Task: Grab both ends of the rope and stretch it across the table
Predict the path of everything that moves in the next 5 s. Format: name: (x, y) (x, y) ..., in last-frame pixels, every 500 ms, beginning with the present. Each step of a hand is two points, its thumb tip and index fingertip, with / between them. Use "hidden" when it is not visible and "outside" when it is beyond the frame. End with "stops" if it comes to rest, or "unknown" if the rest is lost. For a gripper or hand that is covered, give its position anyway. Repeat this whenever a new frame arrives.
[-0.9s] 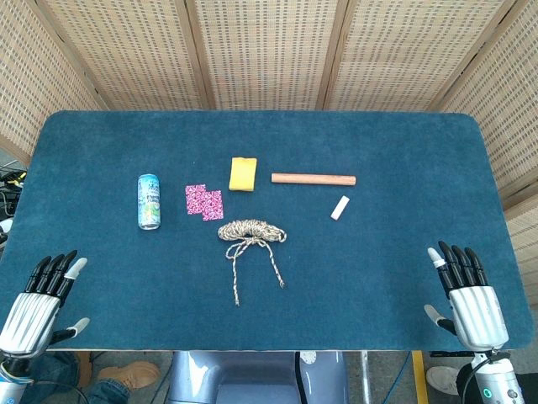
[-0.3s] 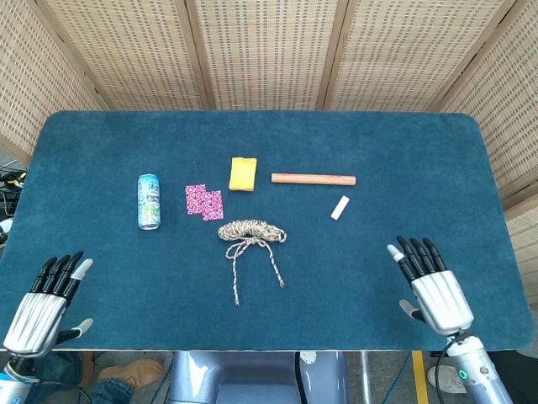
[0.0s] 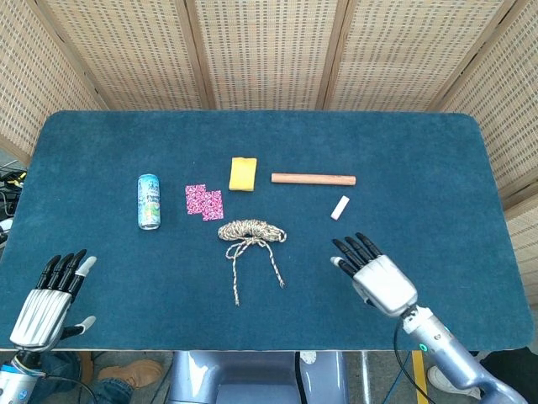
left robot hand: (94, 317)/(94, 258) (96, 316)/(97, 256) (97, 316)/(98, 256) (97, 316)/(100, 256) (98, 316)/(101, 257) (98, 316)/(101, 257) (99, 316)/(101, 257) (100, 316)/(103, 258) (100, 316)/(103, 257) (103, 315)/(108, 257) (168, 304)/(193, 276)
right robot hand: (355, 286)/(332, 259) (282, 284)/(277, 274) (270, 285)/(265, 280) (286, 278)/(282, 272) (301, 273)/(295, 258) (305, 273)/(299, 251) (300, 272)/(296, 251) (300, 271)/(296, 252) (298, 270)/(294, 255) (296, 265)/(293, 255) (292, 263)/(288, 253)

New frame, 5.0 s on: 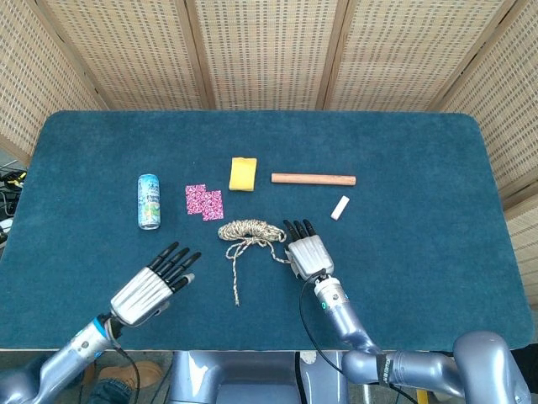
left robot hand: (168, 304)/(193, 276) (220, 294)/(230, 287) (240, 299)/(246, 294) (244, 300)/(250, 295) (251, 301)/(258, 298) (252, 303)/(258, 300) (251, 303)/(257, 299) (231, 287)/(237, 283) (188, 261)/(193, 256) (138, 242)/(142, 237) (122, 243)/(127, 237)
right robot hand: (292, 263)/(288, 253) (291, 263)/(287, 252) (290, 262)/(287, 252) (289, 262)/(286, 252) (290, 261)/(287, 252) (291, 260)/(288, 251) (292, 260)/(288, 250) (294, 257)/(290, 247) (306, 248)/(301, 238) (337, 236)/(332, 226) (356, 237)/(353, 225)

